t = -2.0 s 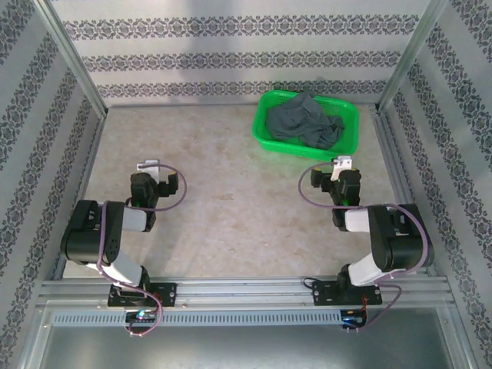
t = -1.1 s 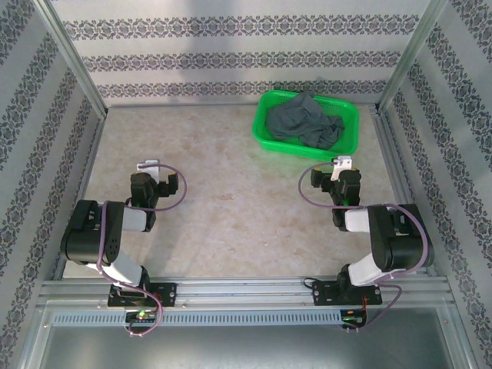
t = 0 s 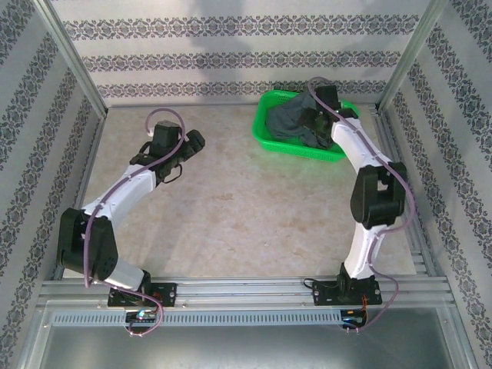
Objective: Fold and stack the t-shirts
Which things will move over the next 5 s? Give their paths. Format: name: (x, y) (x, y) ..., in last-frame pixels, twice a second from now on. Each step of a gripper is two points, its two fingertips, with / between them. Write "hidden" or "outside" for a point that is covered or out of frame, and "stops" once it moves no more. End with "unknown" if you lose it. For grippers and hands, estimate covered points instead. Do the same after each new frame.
dark grey t-shirt: (304, 121) (309, 116) (314, 111) (318, 106) (231, 143) (189, 162) (177, 170) (165, 178) (190, 168) (218, 152) (234, 118)
green plastic basket: (306, 125) (306, 125) (306, 125) (306, 125) (306, 125) (312, 125) (323, 125) (334, 125) stops
robot's left gripper: (178, 154)/(199, 140) (200, 149)/(218, 138) (200, 145)/(218, 136) (194, 147)/(212, 137) (169, 146)/(189, 135) (150, 166)/(170, 153) (191, 182)/(209, 174) (202, 190)/(225, 191) (210, 183)/(211, 183) (247, 86)/(248, 86) (185, 76)/(185, 75)
robot's right gripper: (302, 121)/(321, 132) (301, 115)/(314, 127) (308, 119)/(309, 120) (328, 58)/(328, 58) (237, 63)/(238, 63) (199, 146)/(213, 145) (252, 127)/(260, 131) (273, 121)/(283, 127) (282, 131)/(293, 138) (293, 123)/(303, 130) (292, 126)/(303, 133)

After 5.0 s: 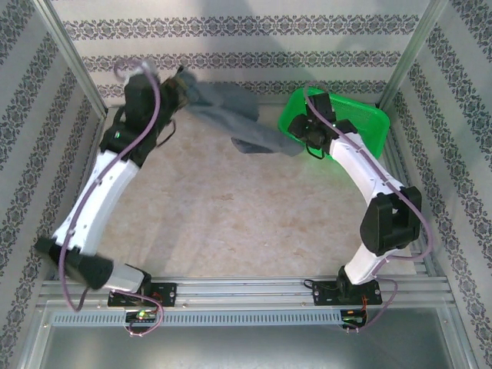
dark grey t-shirt: (234, 118) (208, 164) (205, 164) (204, 165) (201, 166) (197, 169) (197, 169) (196, 170) (197, 170) (203, 142) (215, 110)
green plastic basket: (334, 125) (334, 125) (334, 125) (334, 125) (336, 123) (343, 122) (357, 123) stops
robot's left gripper: (180, 83)/(181, 83) (145, 191)/(151, 180) (153, 171)/(161, 157) (173, 177)/(184, 168) (172, 178)/(172, 178) (167, 179)/(168, 178) (171, 178)/(172, 178) (175, 182)/(175, 182) (174, 182)/(175, 181) (165, 148)/(165, 148) (166, 101)/(166, 101)
robot's right gripper: (291, 127)/(302, 134) (271, 156)/(282, 162) (273, 157)/(284, 164) (275, 153)/(287, 160) (276, 152)/(287, 160) (296, 132)/(303, 138) (274, 144)/(283, 152) (268, 152)/(275, 164) (269, 160)/(271, 164) (274, 122)/(275, 123) (300, 91)/(301, 91)

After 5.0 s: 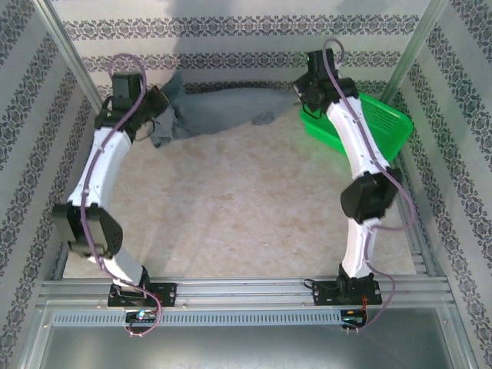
dark grey t-shirt: (215, 110) (233, 147) (236, 154) (237, 156) (237, 156) (239, 154) (241, 154) (244, 155) stops
robot's left gripper: (165, 100)/(166, 100) (168, 196)/(180, 191) (165, 197)/(174, 190) (176, 203)/(185, 196) (177, 218)/(189, 210) (184, 207)/(184, 207) (216, 181)/(216, 181) (205, 202)/(217, 198) (192, 202)/(199, 196) (200, 197)/(208, 191) (202, 197)/(204, 195)
robot's right gripper: (300, 90)/(300, 90) (317, 174)/(317, 174) (322, 173)/(322, 173) (324, 175)/(324, 175) (323, 172)/(323, 173) (322, 173)/(322, 173) (328, 165)/(328, 166) (330, 167)/(331, 167) (330, 168)/(330, 168) (329, 169)/(329, 169) (326, 167)/(326, 167)

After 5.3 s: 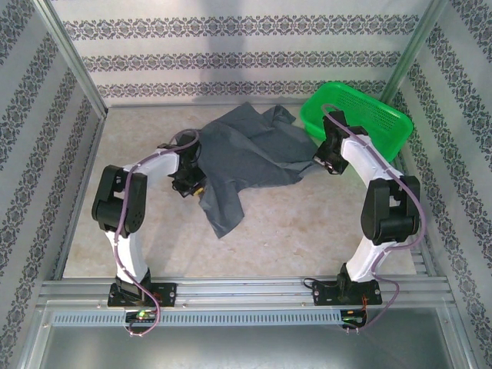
dark grey t-shirt: (246, 155) (229, 139) (223, 135) (211, 130) (181, 85) (194, 114) (206, 143) (212, 161) (211, 161) (210, 161) (214, 164)
robot's left gripper: (200, 192)/(200, 191) (156, 132)/(157, 131) (81, 99)/(81, 99) (121, 99)/(121, 99) (85, 49)/(85, 49) (119, 172)/(122, 165) (144, 214)/(151, 203) (169, 249)/(176, 240) (167, 234)/(167, 233) (161, 234)/(161, 233) (153, 240)/(153, 239)
robot's right gripper: (323, 166)/(324, 166) (324, 103)/(324, 104) (361, 62)/(361, 62) (305, 66)/(305, 67) (314, 36)/(314, 36) (311, 137)/(312, 139) (301, 172)/(310, 178) (306, 174)/(315, 180) (305, 175)/(313, 180) (305, 182)/(305, 182) (318, 206)/(319, 206)

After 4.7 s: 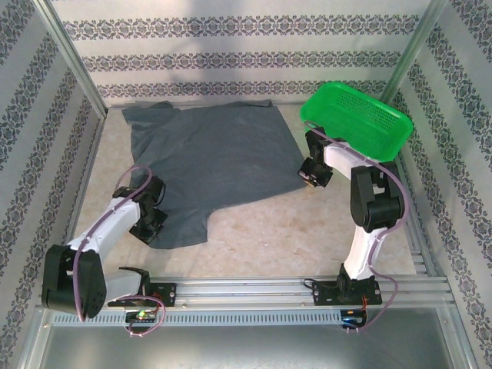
dark grey t-shirt: (210, 161) (216, 166) (222, 171) (224, 164) (219, 175) (221, 175) (223, 161) (221, 158) stops
robot's left gripper: (157, 235)/(157, 234) (153, 246)/(153, 246) (156, 228)/(156, 228) (160, 201)/(160, 201) (155, 249)/(155, 248) (167, 239)/(167, 239) (153, 199)/(153, 199) (148, 178)/(148, 178) (151, 167)/(151, 167) (148, 164)/(157, 157) (141, 210)/(152, 199)
robot's right gripper: (307, 182)/(307, 183) (319, 215)/(319, 215) (316, 200)/(317, 201) (317, 183)/(318, 183) (315, 198)/(315, 199) (319, 206)/(320, 206) (314, 184)/(314, 184) (305, 166)/(305, 166) (304, 162)/(305, 162) (299, 157)/(308, 161) (310, 182)/(321, 189)

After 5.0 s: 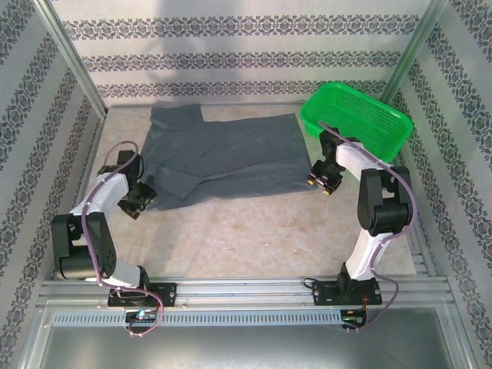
dark grey t-shirt: (221, 156) (221, 156) (220, 158) (219, 163) (219, 169) (220, 177) (220, 183) stops
robot's left gripper: (141, 212)/(152, 201) (147, 213)/(153, 205) (146, 206)/(146, 205) (140, 202)/(140, 202) (134, 223)/(135, 222) (128, 219)/(137, 208) (171, 231)/(179, 219) (178, 221)/(181, 217) (185, 191)/(185, 191) (195, 177)/(195, 177) (192, 176)/(202, 172)
robot's right gripper: (310, 183)/(320, 190) (307, 180)/(315, 187) (307, 182)/(315, 189) (310, 189)/(310, 189) (313, 216)/(313, 216) (311, 206)/(322, 213) (282, 188)/(293, 195) (281, 188)/(291, 194) (283, 183)/(292, 189) stops

